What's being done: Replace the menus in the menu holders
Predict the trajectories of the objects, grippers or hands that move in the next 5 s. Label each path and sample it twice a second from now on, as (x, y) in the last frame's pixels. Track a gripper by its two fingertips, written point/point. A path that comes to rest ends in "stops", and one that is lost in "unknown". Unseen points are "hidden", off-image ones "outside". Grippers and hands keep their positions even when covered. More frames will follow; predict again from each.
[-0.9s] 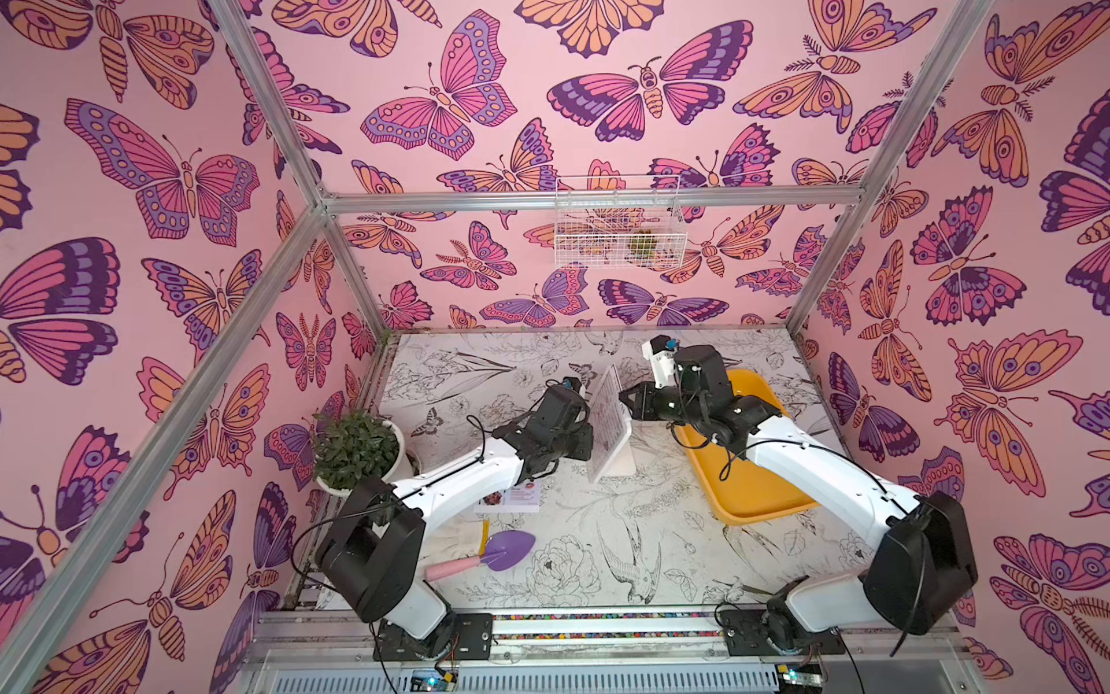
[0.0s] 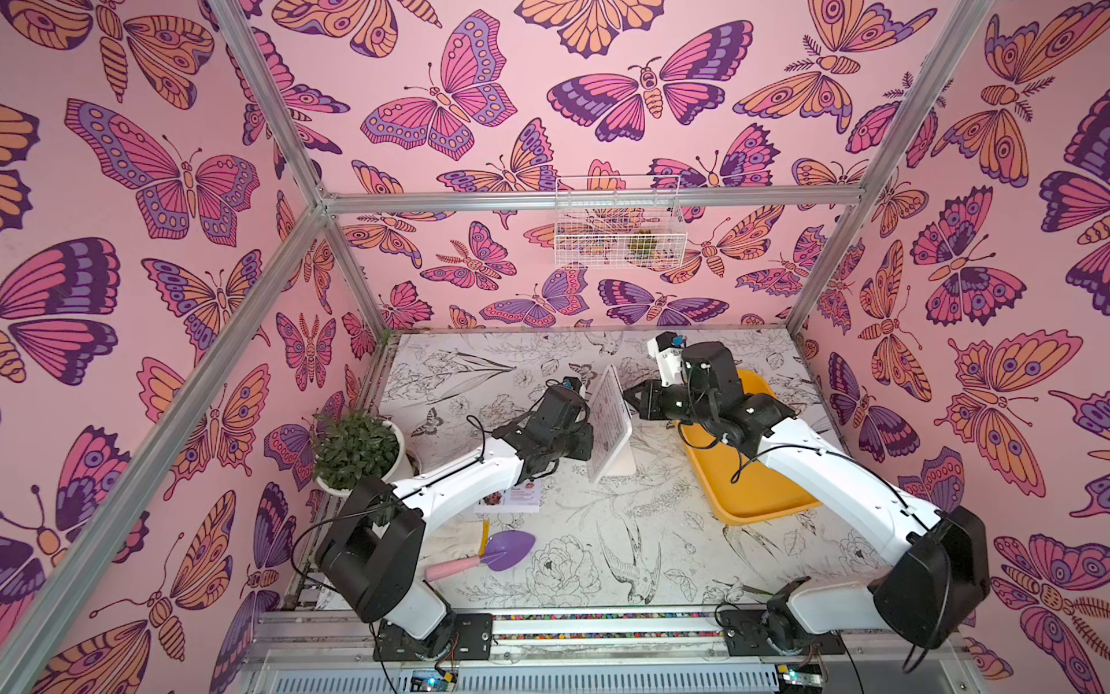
clear menu holder with menu: (609, 425) (609, 425) (609, 425) (609, 425) (609, 426) (612, 426) (622, 422) (638, 418) stops
robot's left gripper: (578, 433)/(591, 435) (578, 433)/(591, 435) (578, 433)/(590, 435) (577, 433)/(590, 434) (577, 433)/(590, 434) (588, 440)/(600, 443) (612, 445)/(621, 449) (650, 437)/(661, 441) (608, 418)/(633, 425) (545, 413)/(573, 416) (487, 403)/(532, 403)
robot's right gripper: (623, 394)/(627, 394) (624, 398)/(627, 398) (623, 401)/(623, 401) (622, 407)/(623, 407) (623, 416)/(624, 416) (628, 413)/(632, 413) (685, 392)/(692, 394) (702, 401)/(710, 404) (673, 427)/(687, 430) (673, 418)/(686, 421) (692, 407)/(731, 416)

